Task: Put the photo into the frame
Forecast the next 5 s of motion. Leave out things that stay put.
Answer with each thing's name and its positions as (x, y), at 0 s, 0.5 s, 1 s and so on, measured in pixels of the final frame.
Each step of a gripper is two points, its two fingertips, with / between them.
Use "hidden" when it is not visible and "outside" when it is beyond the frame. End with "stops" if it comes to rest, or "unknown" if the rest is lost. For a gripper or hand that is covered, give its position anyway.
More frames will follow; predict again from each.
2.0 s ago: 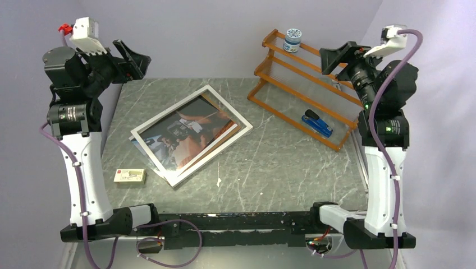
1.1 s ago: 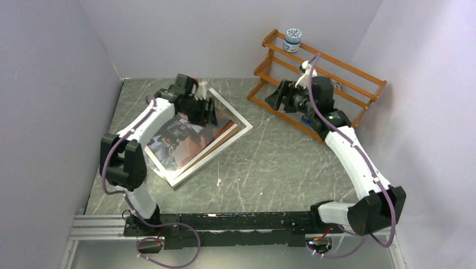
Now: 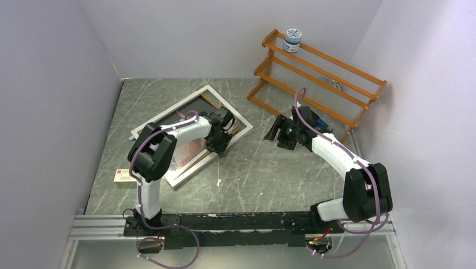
white wooden picture frame: (191, 132) (190, 132) (186, 123) (184, 115) (182, 111) (183, 103) (190, 105) (216, 109) (236, 124) (231, 139) (254, 149)
robot's left gripper: (213, 153)/(221, 156) (218, 147)/(222, 149) (213, 120)/(217, 122) (207, 97)/(211, 98) (200, 87)/(205, 86) (195, 75)/(200, 74) (176, 63)/(197, 59) (163, 72)/(186, 68) (153, 100)/(176, 93) (144, 107)/(167, 98) (161, 120)/(182, 113)
robot's right gripper: (266, 137)/(278, 144) (264, 136)/(277, 144) (249, 129)/(261, 138) (217, 110)/(224, 119) (189, 103)/(191, 110) (188, 98)/(188, 99) (190, 100)/(190, 102) (211, 103)/(213, 105) (214, 133)/(218, 133) (209, 164)/(213, 163) (238, 183)/(241, 181)

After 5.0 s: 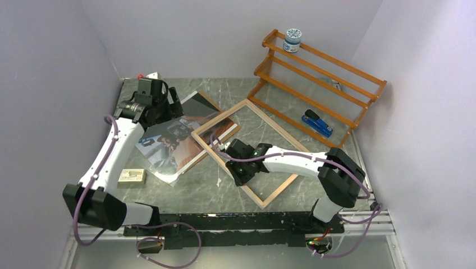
clear plastic pane: (184, 137) (184, 137) (184, 137) (184, 137) (184, 137) (183, 138) (183, 138) (183, 138) (183, 138) (178, 130) (167, 110)
robot's left gripper: (160, 119)/(181, 112) (156, 124)/(175, 116) (150, 107)/(163, 99) (153, 109)/(162, 100) (158, 110)/(163, 101) (162, 115)/(164, 107) (165, 112)/(165, 108) (169, 108)/(169, 105) (174, 105)/(174, 105) (170, 100)/(170, 100) (137, 72)/(137, 72)
robot's right gripper: (238, 183)/(241, 181) (234, 184)/(243, 178) (230, 153)/(241, 151) (224, 143)/(235, 142) (223, 143)/(232, 142) (222, 144)/(232, 143) (222, 144)/(232, 143) (223, 145)/(232, 144) (223, 145)/(233, 144) (224, 147)/(236, 145) (216, 158)/(229, 152)

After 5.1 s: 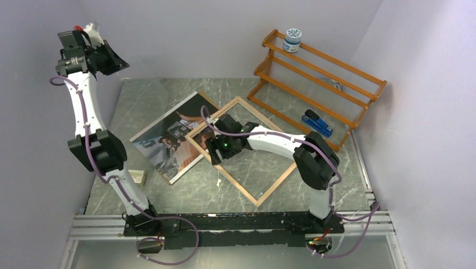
white wooden picture frame: (246, 149) (242, 149) (231, 149) (223, 147) stops
clear plastic pane: (164, 105) (159, 99) (156, 98) (159, 94) (167, 83) (174, 66) (172, 65) (171, 68) (174, 74) (176, 83) (187, 110)
robot's left gripper: (128, 65)/(128, 65) (116, 61)/(116, 61) (109, 60)/(109, 60) (111, 62)/(111, 62) (128, 48)/(128, 48) (130, 24)/(130, 24) (118, 7)/(118, 7) (113, 3)/(113, 3) (114, 8)/(114, 8) (118, 56)/(122, 38) (130, 127)/(143, 110)
robot's right gripper: (214, 163)/(227, 156) (217, 173)/(224, 168) (193, 158)/(198, 157) (177, 152)/(191, 153) (203, 106)/(220, 108) (223, 68)/(235, 70) (217, 62)/(221, 62) (222, 75)/(219, 74) (225, 76)/(223, 75) (220, 87)/(220, 87) (219, 127)/(219, 127)

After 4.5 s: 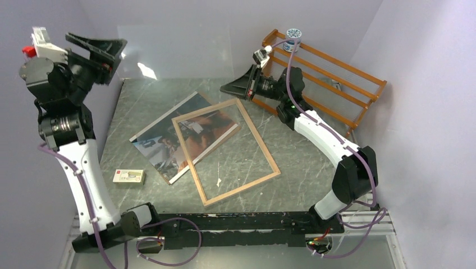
clear plastic pane: (176, 83) (187, 111) (198, 138) (209, 144) (219, 145) (221, 147) stops
robot's left gripper: (118, 57)/(122, 39) (131, 128)/(143, 111) (151, 141)/(161, 127) (167, 149)/(175, 134) (177, 151)/(184, 140) (179, 147)/(186, 137) stops
robot's right gripper: (220, 88)/(220, 88) (220, 128)/(220, 128) (225, 123)/(225, 123) (237, 124)/(237, 124) (239, 128)/(239, 128) (241, 129)/(241, 129) (242, 131)/(243, 131) (242, 130)/(242, 130) (240, 126)/(240, 126) stops

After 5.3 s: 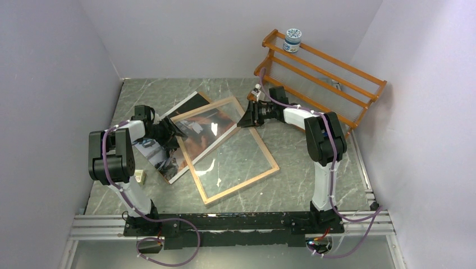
white wooden picture frame: (222, 147) (222, 147) (222, 147) (222, 147) (222, 147) (223, 147) (225, 147) (234, 149) stops
clear plastic pane: (222, 147) (222, 147) (222, 147) (222, 147) (222, 147) (223, 147) (225, 147) (234, 149) stops
robot's left gripper: (179, 146)/(186, 136) (174, 145)/(184, 133) (175, 146)/(186, 134) (177, 146)/(186, 134) (177, 146)/(187, 134) (179, 146)/(188, 134) (182, 144)/(192, 133) (192, 147)/(203, 136) (157, 140)/(169, 127) (126, 146)/(135, 132) (134, 150)/(141, 138)
robot's right gripper: (238, 125)/(241, 126) (239, 124)/(248, 125) (247, 118)/(259, 118) (251, 128)/(258, 129) (249, 132)/(256, 131) (247, 132)/(258, 131) (247, 134)/(260, 135) (258, 134)/(271, 135) (259, 122)/(273, 124) (258, 128)/(271, 132) (257, 130)/(269, 134)

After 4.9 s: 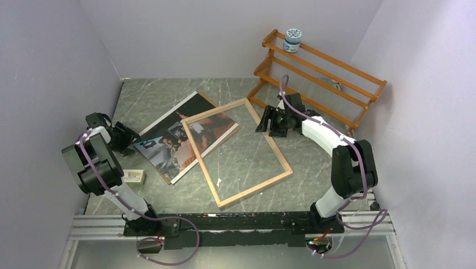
printed photo: (184, 135) (184, 135) (185, 134) (186, 134) (187, 134) (177, 129) (153, 112) (145, 89) (156, 73) (162, 70) (166, 69)
robot's left gripper: (134, 150)/(141, 138) (136, 144)/(139, 141) (137, 143)/(137, 142) (140, 137)/(142, 133) (146, 136)/(147, 133) (140, 126)/(140, 126) (110, 95)/(110, 95) (126, 66)/(126, 66) (129, 47)/(129, 47) (141, 45)/(141, 45) (143, 45)/(143, 45)
robot's right gripper: (257, 130)/(269, 134) (256, 128)/(268, 132) (256, 128)/(268, 132) (255, 131)/(267, 134) (255, 131)/(267, 135) (255, 126)/(267, 129) (257, 123)/(270, 127) (258, 113)/(271, 117) (221, 110)/(238, 101) (195, 116)/(209, 96) (184, 129)/(195, 107)

